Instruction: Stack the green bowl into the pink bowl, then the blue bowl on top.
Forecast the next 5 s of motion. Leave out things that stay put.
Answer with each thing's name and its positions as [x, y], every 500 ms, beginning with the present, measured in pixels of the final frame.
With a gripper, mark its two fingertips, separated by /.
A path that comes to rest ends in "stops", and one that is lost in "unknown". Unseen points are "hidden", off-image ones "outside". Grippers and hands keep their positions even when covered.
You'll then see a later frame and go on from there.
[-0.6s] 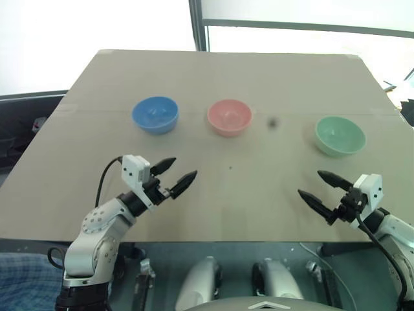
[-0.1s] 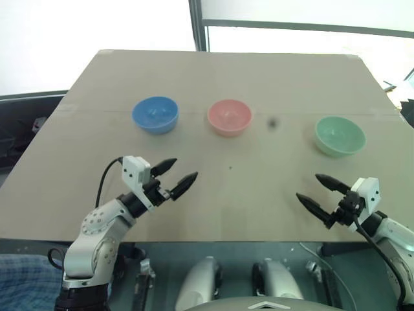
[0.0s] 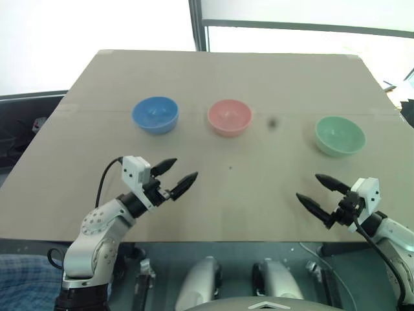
pink bowl: [230, 118] [230, 118] [230, 118] [227, 118] [223, 120] [225, 131] [226, 142] [227, 154] [230, 155] stops
green bowl: [340, 136] [340, 136] [340, 136] [337, 135] [333, 133] [332, 133] [330, 132] [330, 132] [332, 133] stops
blue bowl: [155, 115] [155, 115] [155, 115] [152, 116] [147, 117] [146, 117] [144, 118] [144, 118] [146, 117] stops
left gripper: [177, 158]/[198, 172] [175, 154]/[195, 168] [172, 150]/[192, 163] [149, 149]/[172, 161] [127, 150]/[153, 160] [134, 149]/[159, 162] [141, 149]/[165, 163] [153, 149]/[174, 166] [172, 140]/[191, 160] [192, 131]/[207, 154] [202, 127]/[215, 151]
right gripper: [315, 174]/[296, 193] [302, 159]/[284, 179] [289, 144]/[271, 165] [254, 127]/[242, 148] [226, 125]/[219, 142] [228, 140]/[223, 155] [230, 155]/[226, 167] [235, 165]/[233, 177] [271, 150]/[264, 166] [307, 136]/[295, 154] [323, 139]/[315, 152]

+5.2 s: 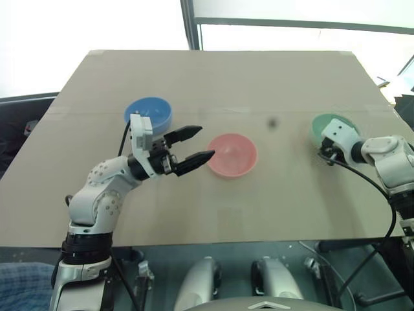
green bowl: [336, 133] [324, 131] [243, 125] [236, 144] [233, 155] [234, 155] stops
blue bowl: [149, 116] [149, 116] [149, 116] [149, 116] [150, 116] [151, 115] [152, 115] [153, 113] [177, 106] [237, 121] [239, 147]
left gripper: [202, 127]/[215, 151] [199, 128]/[212, 152] [160, 142]/[177, 163] [149, 144]/[169, 164] [144, 135]/[166, 154] [148, 117]/[170, 136] [154, 115]/[171, 132] [161, 120]/[170, 130] [187, 120]/[192, 126] [233, 139]/[237, 148] [243, 141]/[233, 170]
right gripper: [324, 144]/[319, 154] [310, 140]/[305, 148] [240, 141]/[234, 150] [230, 140]/[225, 165] [244, 127]/[236, 159] [293, 107]/[278, 135] [330, 109]/[311, 135] [339, 113]/[319, 142] [342, 120]/[325, 151] [352, 127]/[334, 157] [353, 130]/[334, 160]

